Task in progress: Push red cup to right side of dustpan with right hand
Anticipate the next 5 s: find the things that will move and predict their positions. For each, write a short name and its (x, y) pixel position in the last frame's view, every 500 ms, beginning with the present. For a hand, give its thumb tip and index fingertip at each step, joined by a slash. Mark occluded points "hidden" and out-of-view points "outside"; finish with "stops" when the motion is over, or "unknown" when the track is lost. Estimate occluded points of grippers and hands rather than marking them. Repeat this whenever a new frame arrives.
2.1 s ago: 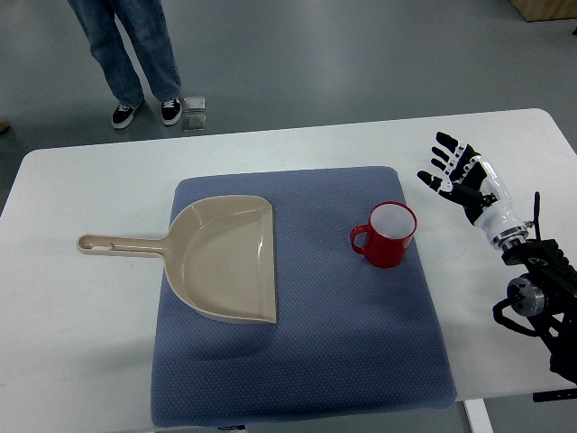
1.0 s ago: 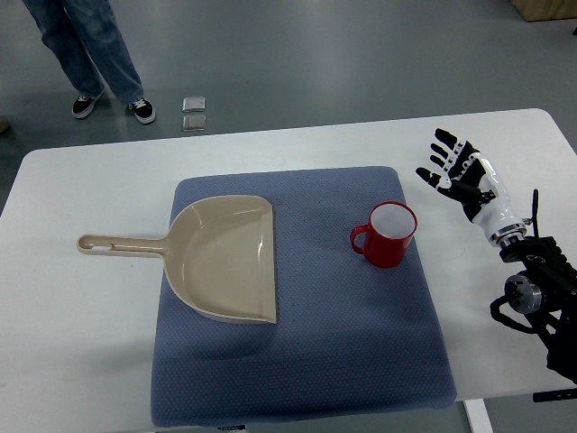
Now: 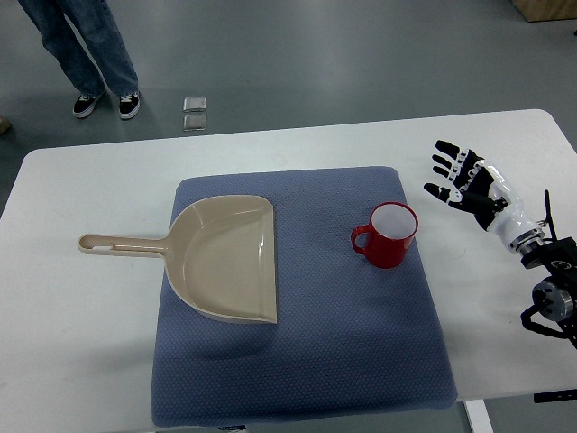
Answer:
black and white robot hand: (426, 187)/(437, 144) (431, 211)/(436, 165) (432, 226)/(433, 180) (417, 230)/(416, 182) (407, 235)/(405, 187) (407, 237)/(404, 189) (407, 240)/(403, 191) (402, 244)/(397, 194) (391, 246)/(387, 196) (384, 249)/(380, 198) (372, 249)/(368, 200)

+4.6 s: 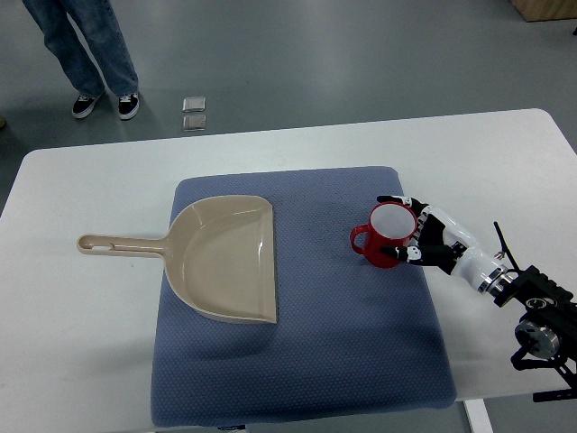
red cup: (389, 235) (376, 239) (364, 243) (338, 244) (313, 249) (295, 254) (296, 252) (295, 253) (295, 255) (298, 254) (302, 252)
black and white robot hand: (382, 250)/(379, 198) (370, 249)/(366, 201) (357, 247)/(353, 203) (329, 249)/(327, 204) (304, 256)/(301, 209) (285, 262)/(283, 214) (286, 260)/(285, 212) (284, 264)/(283, 214) (282, 268)/(281, 217) (289, 269)/(288, 216) (308, 266)/(306, 213)

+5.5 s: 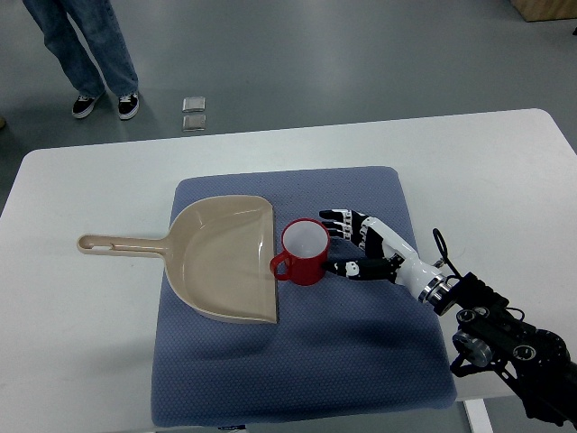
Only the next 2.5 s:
black and white robot hand: (324, 265)/(321, 214) (363, 250)/(364, 202) (404, 233)/(409, 189) (424, 220)/(432, 178) (423, 211)/(432, 168) (423, 205)/(433, 161)

